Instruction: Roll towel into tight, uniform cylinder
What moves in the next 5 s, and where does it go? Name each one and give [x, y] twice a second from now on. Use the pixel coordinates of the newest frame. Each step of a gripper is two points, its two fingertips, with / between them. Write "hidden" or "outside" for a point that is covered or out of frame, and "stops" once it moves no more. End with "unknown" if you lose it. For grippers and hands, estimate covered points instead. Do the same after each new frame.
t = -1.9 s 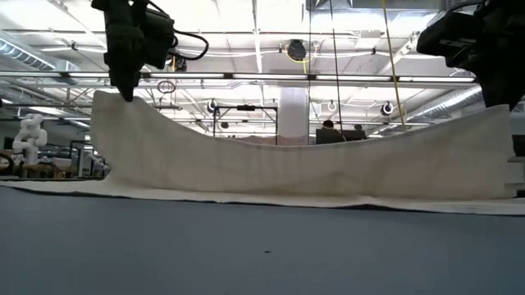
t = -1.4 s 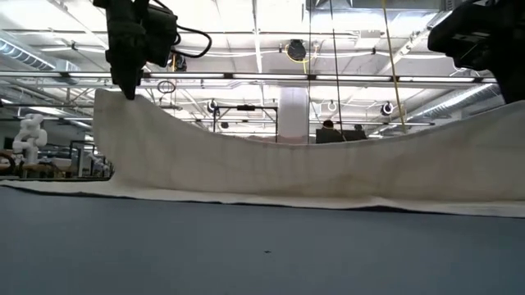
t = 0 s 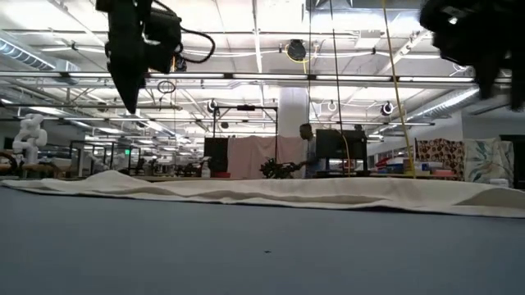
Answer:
off-white towel: [294, 193] [294, 193] [294, 193] [308, 193] [322, 194] [326, 195] [326, 195] [326, 195] [325, 195] [314, 194] [303, 194]
robot's left gripper: [132, 113]/[131, 110] [117, 169]/[116, 167] [96, 185]/[96, 184] [147, 155]/[148, 153] [123, 151]/[128, 149] [71, 175]/[77, 175] [81, 186]/[88, 185] [86, 187]/[93, 187] [97, 188]/[97, 188] [83, 163]/[83, 163] [77, 151]/[77, 151]
robot's right gripper: [484, 104]/[513, 113] [411, 152]/[417, 154] [438, 192]/[438, 192] [500, 215]/[500, 215] outside outside outside outside outside [522, 191]/[522, 191] [507, 192]/[507, 192]

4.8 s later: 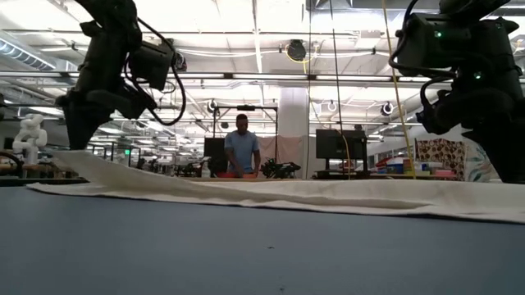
off-white towel: [300, 193] [307, 195] [314, 196] [316, 196] [316, 196] [316, 196] [316, 196] [316, 196] [316, 196] [312, 195] [305, 195]
robot's left gripper: [76, 151]/[76, 151] [79, 152]/[79, 152] [61, 147]/[61, 147] [70, 143]/[73, 143] [106, 156]/[102, 149] [117, 165]/[104, 159] [66, 161]/[72, 162] [49, 174]/[59, 177] [33, 186]/[45, 190] [33, 188]/[38, 189] [52, 173]/[53, 173]
robot's right gripper: [517, 191]/[517, 191] [499, 191]/[499, 191] [492, 187]/[492, 187] [523, 203]/[523, 203] [517, 203]/[517, 203] [515, 203]/[515, 203] [508, 202]/[508, 202] [509, 202]/[509, 202] [507, 201]/[507, 201] [506, 201]/[506, 201] [517, 225]/[517, 225]

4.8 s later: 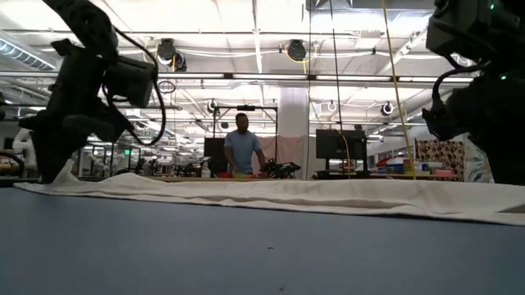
off-white towel: [308, 195] [300, 196] [292, 197] [280, 196] [264, 195] [265, 197] [275, 200] [275, 200] [275, 200] [264, 199] [264, 199]
robot's left gripper: [46, 180]/[47, 180] [33, 155]/[34, 155] [45, 140]/[45, 140] [24, 122]/[24, 121] [21, 105]/[21, 104] [12, 107]/[15, 100] [54, 126]/[59, 119] [5, 159]/[15, 156] outside/[7, 184] [4, 174]/[4, 174] [27, 163]/[27, 163]
robot's right gripper: [511, 213]/[511, 213] outside outside outside outside stops

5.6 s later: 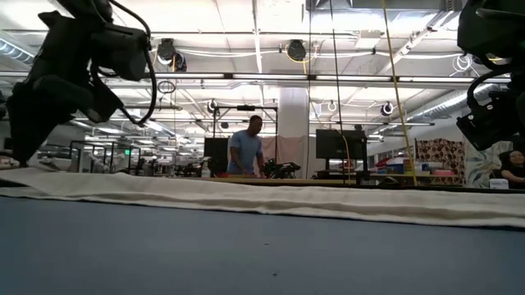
off-white towel: [267, 199] [267, 199] [267, 199] [267, 199] [267, 199] [272, 200] [286, 202] [294, 202] [299, 203] [309, 203] [318, 203]
robot's left gripper: [19, 157]/[23, 157] [104, 133]/[112, 128] [132, 154]/[139, 148] [141, 159]/[146, 152] [137, 192]/[141, 186] [134, 199]/[137, 196] [147, 180]/[149, 176] [95, 173]/[91, 168] [94, 181]/[91, 183] [118, 189]/[116, 191] [135, 181]/[136, 183]
robot's right gripper: outside outside outside [523, 134]/outside [427, 184]/[427, 185] [457, 256]/[457, 256] [500, 263]/[500, 263] [495, 262]/[495, 262] [498, 260]/[498, 260] [498, 260]/[498, 260] outside

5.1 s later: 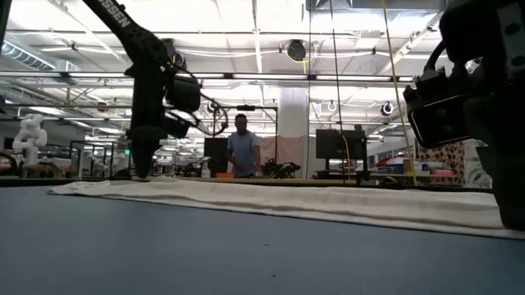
off-white towel: [320, 203] [320, 203] [320, 203] [338, 205] [352, 206] stops
robot's left gripper: [141, 176]/[143, 177] [126, 130]/[128, 121] [118, 172]/[124, 167] [115, 196]/[121, 197] [149, 160]/[157, 161] [135, 161]/[144, 159] [123, 156]/[134, 154] [131, 158]/[141, 156] [176, 147]/[183, 141] [168, 147]/[173, 139] [178, 134]/[184, 125]
robot's right gripper: outside outside [378, 156]/[378, 156] [419, 199]/[419, 199] [415, 218]/[415, 218] [425, 183]/[425, 183] [431, 156]/[431, 156] [388, 121]/[388, 121] [454, 116]/[458, 120] outside outside

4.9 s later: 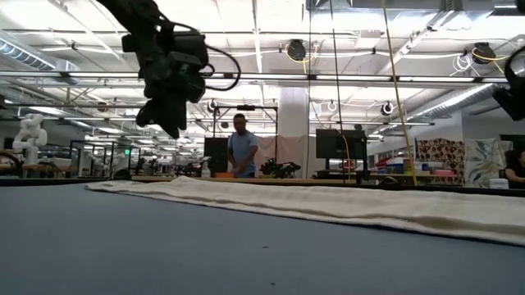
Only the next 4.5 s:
robot's left gripper: [176, 137]/[183, 129] [178, 131]/[185, 122] [179, 132]/[185, 124] [178, 133]/[183, 125] [173, 121]/[176, 113] [183, 121]/[186, 115] [195, 134]/[200, 130] [217, 121]/[221, 119] [255, 95]/[259, 92] [268, 85]/[270, 79]

